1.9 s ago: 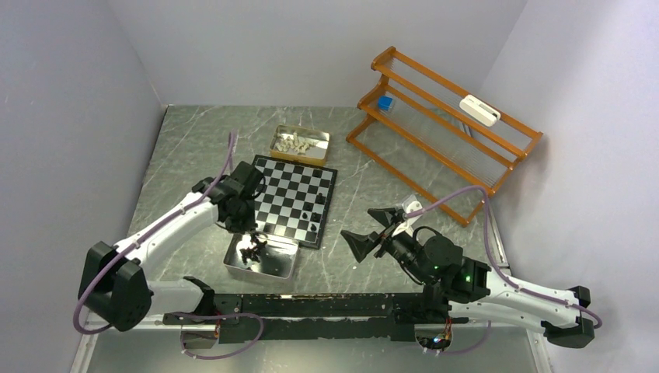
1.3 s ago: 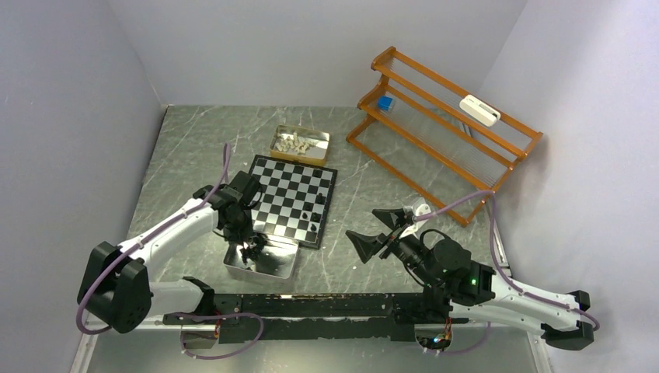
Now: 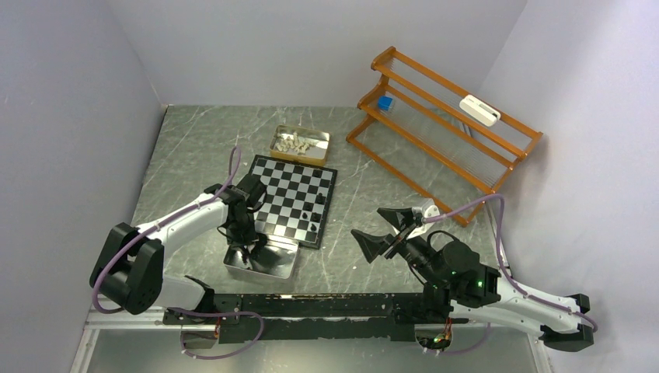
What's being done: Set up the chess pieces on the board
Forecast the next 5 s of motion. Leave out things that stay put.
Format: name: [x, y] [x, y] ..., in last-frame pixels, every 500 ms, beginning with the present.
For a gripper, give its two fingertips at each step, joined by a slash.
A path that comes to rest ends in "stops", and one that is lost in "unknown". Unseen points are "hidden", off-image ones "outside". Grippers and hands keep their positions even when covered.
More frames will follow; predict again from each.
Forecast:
black chess piece: hidden hidden hidden hidden [245, 236] [256, 220] [278, 211] [300, 212] [303, 217] stops
robot's left gripper: [245, 251]/[250, 250] [247, 251]/[252, 250] [248, 253]/[251, 253] [249, 247]/[251, 247] [249, 239]/[251, 239] [253, 225]/[255, 225] [284, 195]/[286, 195] [300, 213]/[302, 213] [302, 219]/[304, 219] [303, 221]/[305, 222] [303, 224]/[305, 225]

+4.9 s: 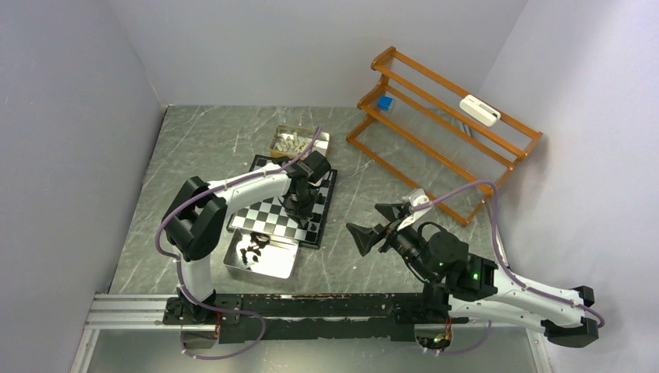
black chess piece: [305, 221] [305, 221] [305, 221] [305, 220] [304, 220] [304, 219] [305, 219] [314, 193] [328, 180] stops
robot's left gripper: [303, 224]/[305, 225] [301, 224]/[305, 225] [301, 224]/[305, 225] [302, 220]/[308, 222] [303, 214]/[308, 215] [300, 224]/[305, 225] [303, 226]/[305, 226] [316, 198]/[318, 198] [334, 180]/[336, 180] [328, 181]/[330, 182] [326, 185]/[328, 185]

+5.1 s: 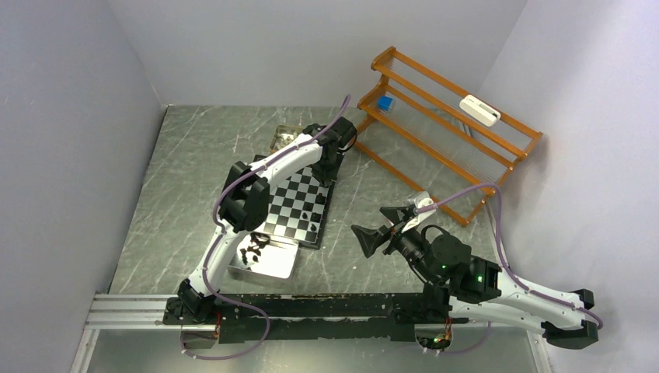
robot's left gripper: [326, 185]/[328, 185] [326, 184]/[328, 185] [324, 183]/[328, 185] [324, 181]/[328, 182] [325, 179]/[330, 181] [318, 159]/[333, 163] [252, 156]/[281, 156] [237, 222]/[253, 223] [250, 236]/[258, 236] [255, 238]/[262, 238] [255, 240]/[260, 240]
robot's right gripper: [353, 224]/[380, 207] [353, 224]/[381, 207] [353, 224]/[380, 207] [352, 223]/[379, 206] [351, 223]/[379, 206] [354, 218]/[383, 208] [332, 225]/[361, 212] [330, 225]/[358, 212] [335, 223]/[364, 210] [345, 219]/[373, 208] [351, 216]/[379, 207]

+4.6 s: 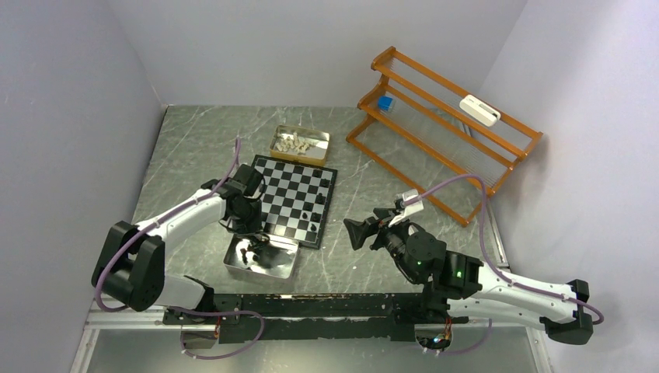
robot's right gripper: [345, 218]/[373, 208] [353, 216]/[380, 206] [354, 217]/[382, 208] stops

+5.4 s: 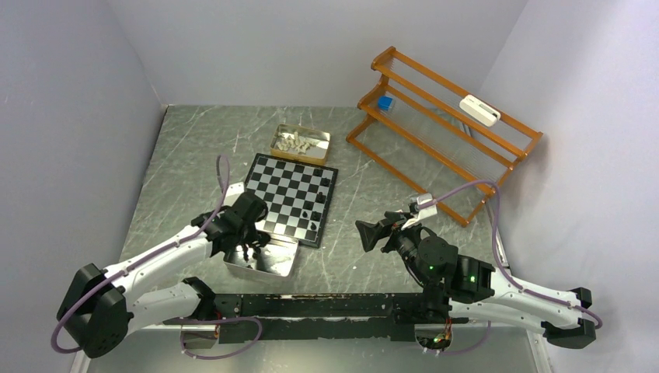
black chess piece: [256, 252] [256, 251] [257, 250] [257, 249] hidden hidden [275, 216] hidden hidden hidden hidden
robot's left gripper: [248, 235]/[253, 233] [249, 242]/[255, 240] [255, 245]/[259, 244] [255, 247]/[260, 246] [257, 247]/[259, 247] [257, 239]/[260, 239] [270, 214]/[273, 214] [292, 214]/[294, 214] [300, 221]/[302, 221] stops

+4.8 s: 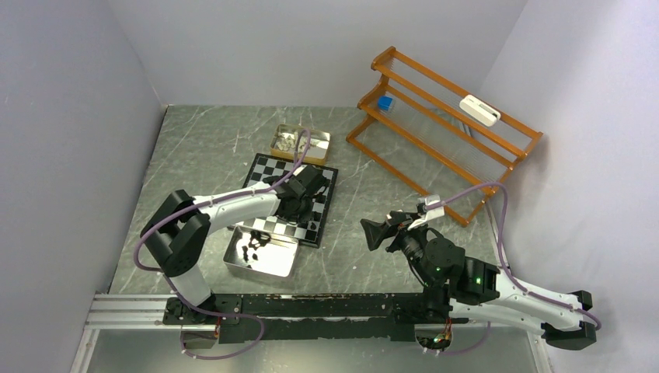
robot's left gripper: [303, 220]/[305, 220] [303, 219]/[306, 219] [302, 219]/[306, 220] [301, 212]/[307, 213] [274, 224]/[282, 224] [248, 235]/[256, 232] [253, 241]/[259, 239] [256, 243]/[261, 241] [254, 234]/[260, 233] [253, 227]/[259, 226] [255, 235]/[260, 234]

